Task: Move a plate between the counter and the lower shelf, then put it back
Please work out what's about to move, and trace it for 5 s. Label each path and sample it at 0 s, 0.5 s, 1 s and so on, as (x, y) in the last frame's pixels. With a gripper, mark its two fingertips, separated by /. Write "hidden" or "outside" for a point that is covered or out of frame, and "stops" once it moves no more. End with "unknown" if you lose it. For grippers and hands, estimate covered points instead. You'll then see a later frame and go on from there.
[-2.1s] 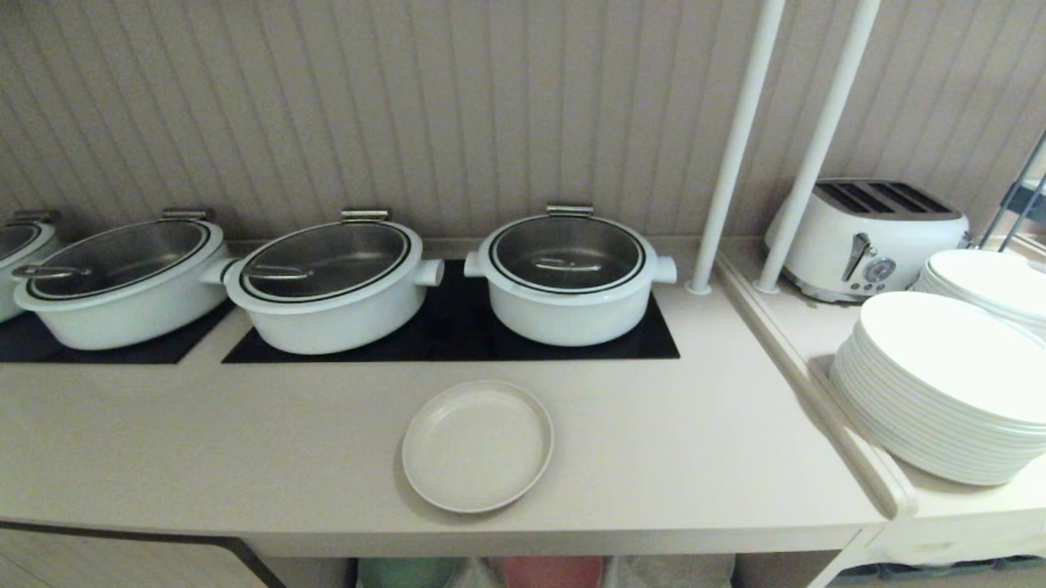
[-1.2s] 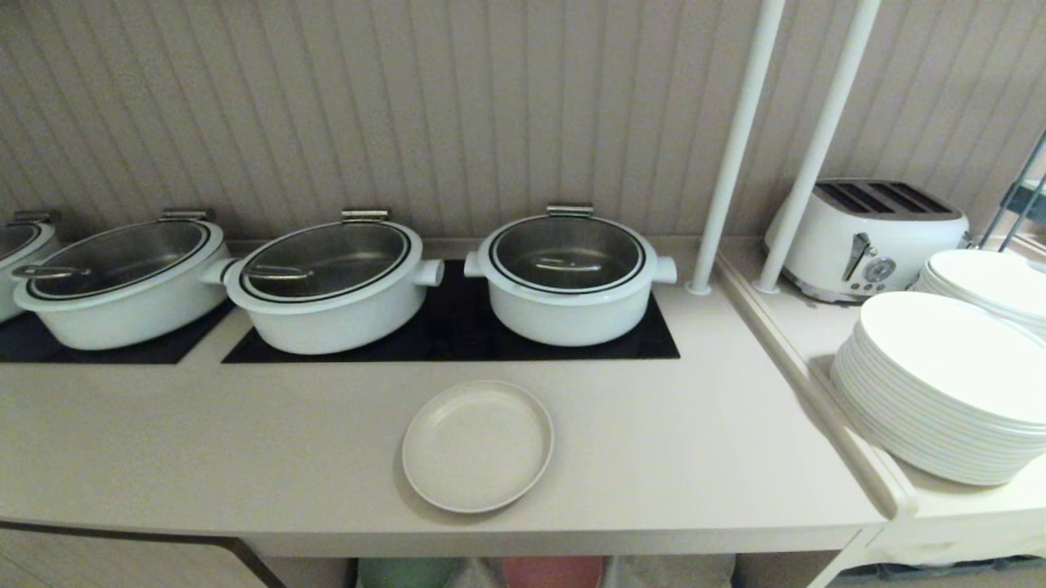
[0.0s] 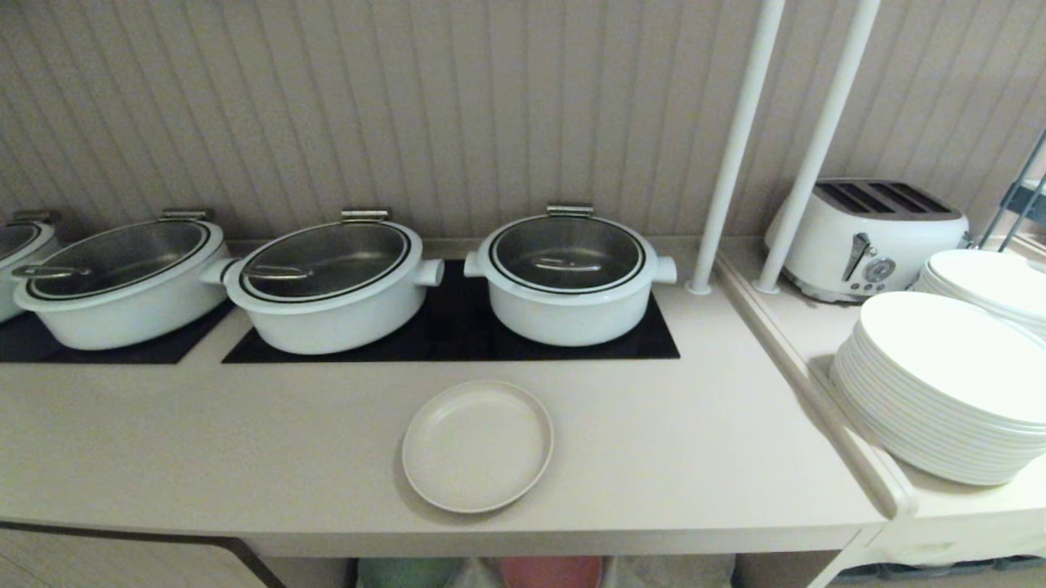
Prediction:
robot's left gripper: outside (69, 573)/(72, 575) (236, 434)/(238, 435) (372, 403)/(374, 404) (412, 415)/(414, 415) (403, 413)/(441, 425) (375, 414)/(432, 430) (389, 407)/(450, 425) (393, 413)/(453, 431) (400, 419)/(450, 434) (416, 425)/(432, 430)

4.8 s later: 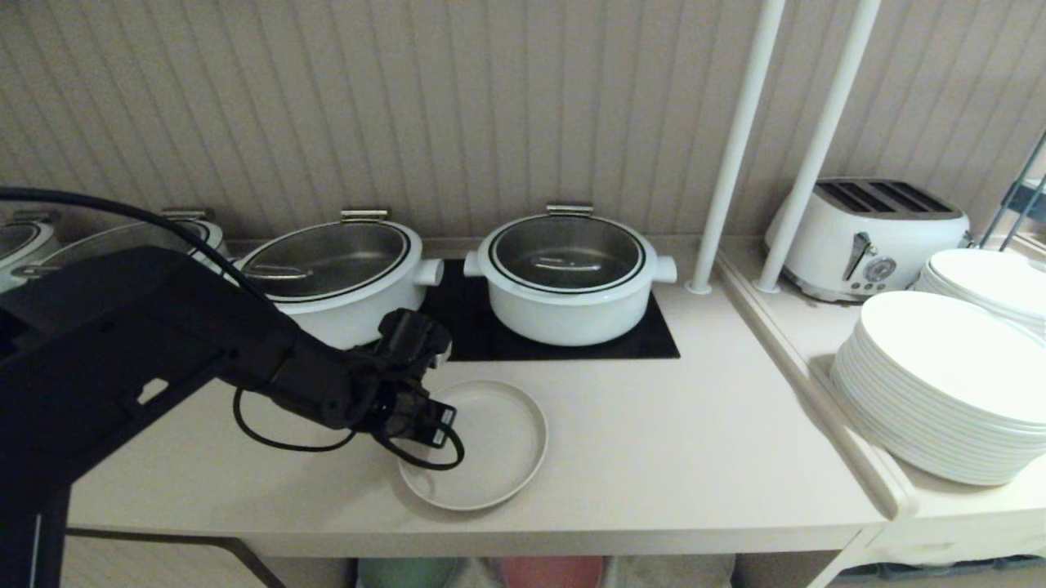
cream plate: (472, 444) (481, 442) (482, 446) (474, 458) (462, 470) (449, 486) (445, 484) (428, 495) (390, 550) (367, 586) (369, 586)
robot's left gripper: (409, 423)/(441, 432) (420, 424)/(429, 426) (422, 419)/(428, 420) (408, 434)/(413, 435) (386, 449)/(390, 449) (371, 464)/(375, 463) (362, 472)/(366, 470) (340, 487)/(344, 485) (283, 553)/(288, 551) outside outside

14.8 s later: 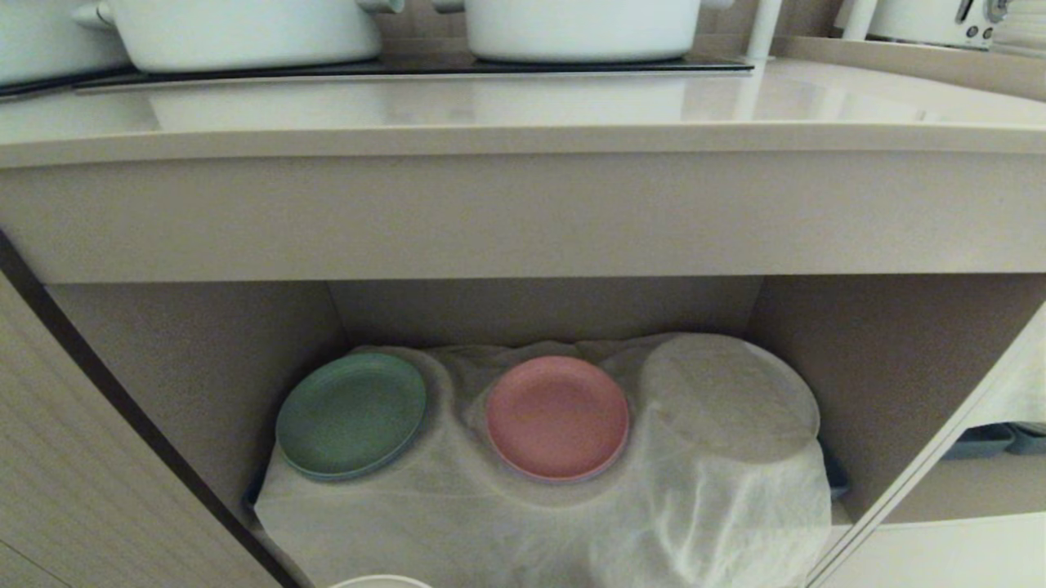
cream plate: (360, 586) (361, 586) (361, 586) (361, 586) (361, 586) (361, 586) (361, 586) (381, 586) (420, 586) (453, 557) (476, 494)
robot's left gripper: outside outside outside outside outside outside outside outside outside outside (378, 512)/(381, 510)

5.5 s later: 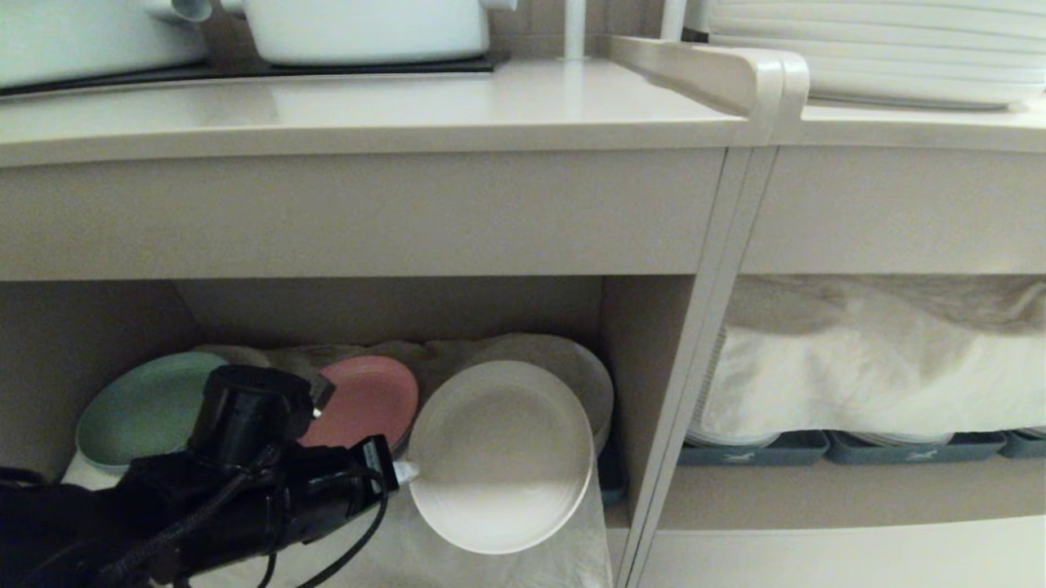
cream plate: (500, 456) (508, 439) (514, 425) (519, 411) stops
robot's left gripper: (411, 471)/(415, 469) (426, 462)/(429, 460) (431, 465)/(435, 462) (448, 438)/(451, 436) (457, 428)/(460, 426) (459, 424)/(462, 422) (461, 426)/(463, 424) (450, 438)/(473, 414) (439, 444)/(480, 402) (423, 460)/(474, 412) (409, 473)/(465, 421)

